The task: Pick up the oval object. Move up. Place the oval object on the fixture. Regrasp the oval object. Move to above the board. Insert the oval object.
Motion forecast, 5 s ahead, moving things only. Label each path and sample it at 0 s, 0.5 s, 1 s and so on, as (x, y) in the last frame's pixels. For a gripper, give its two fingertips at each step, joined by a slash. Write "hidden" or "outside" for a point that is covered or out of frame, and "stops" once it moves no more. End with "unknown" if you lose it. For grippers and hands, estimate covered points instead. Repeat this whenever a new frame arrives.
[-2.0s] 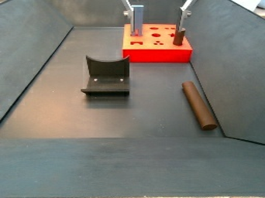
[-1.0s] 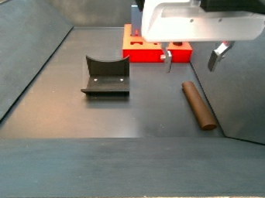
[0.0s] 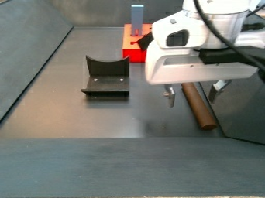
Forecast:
brown oval peg: (199, 105) (199, 105) (197, 105) (197, 105) (194, 105) (194, 106) (195, 103) (196, 99) (197, 95) (198, 90) (200, 85)
gripper: (172, 105)/(207, 102) (174, 116)/(208, 112) (173, 118)/(207, 115) (178, 117)/(212, 114) (177, 117)/(210, 115) (187, 116)/(202, 115) (186, 118)/(201, 117) (187, 114)/(202, 113) (189, 108)/(205, 107) (190, 102)/(206, 102) (192, 96)/(209, 96)

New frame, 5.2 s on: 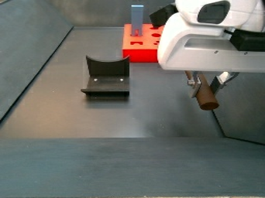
brown oval peg: (200, 83) (202, 78) (205, 70) (210, 59) (203, 37) (181, 12) (165, 3) (149, 5) (138, 10) (127, 13) (116, 15)
gripper: (192, 94)/(210, 95) (194, 90)/(212, 90) (197, 83)/(215, 83) (201, 71)/(221, 71) (201, 49)/(222, 50) (169, 19)/(188, 20) (153, 5)/(171, 7) (139, 4)/(157, 6) (127, 21)/(145, 22) (117, 25)/(134, 24) (105, 25)/(122, 25)

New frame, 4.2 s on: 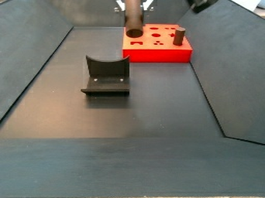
brown oval peg: (134, 12) (123, 14) (111, 15) (107, 30) (108, 54) (108, 63) stops
gripper: (124, 23)/(141, 23) (111, 25)/(128, 24) (101, 25)/(118, 25) (100, 40)/(116, 40) (102, 62)/(116, 62) (100, 77)/(114, 77) (90, 73)/(120, 72) (86, 53)/(119, 52) (95, 46)/(130, 44) (114, 46)/(149, 45) (132, 47)/(163, 49)

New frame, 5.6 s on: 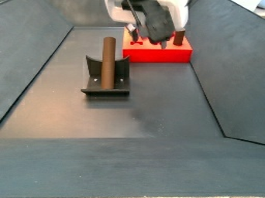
brown oval peg: (108, 63) (108, 63) (108, 63) (108, 63) (108, 63) (108, 63) (108, 63) (108, 63) (108, 63) (107, 61) (105, 48)
gripper: (136, 41)/(161, 47) (138, 44)/(159, 48) (140, 47)/(154, 47) (144, 49)/(150, 40) (148, 51)/(149, 40) (149, 51)/(150, 39) (143, 50)/(145, 38) (129, 50)/(129, 38) (120, 51)/(117, 39) (112, 51)/(107, 39) (108, 36)/(106, 30)

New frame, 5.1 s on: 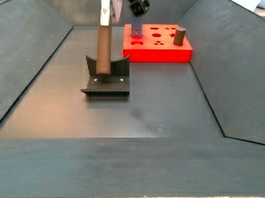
brown oval peg: (104, 45) (101, 27) (98, 10) hidden hidden hidden hidden hidden hidden hidden hidden
gripper: (107, 30)/(105, 23) (105, 4)/outside outside outside outside outside outside outside outside outside outside

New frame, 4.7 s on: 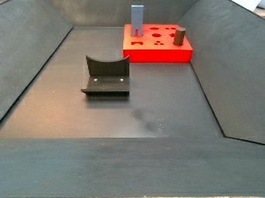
brown oval peg: hidden hidden hidden (148, 3) (149, 6) (157, 6) (154, 9) (154, 10) (155, 10) (156, 10) (157, 13)
gripper: outside outside outside outside outside outside outside outside outside outside outside/(159, 1)

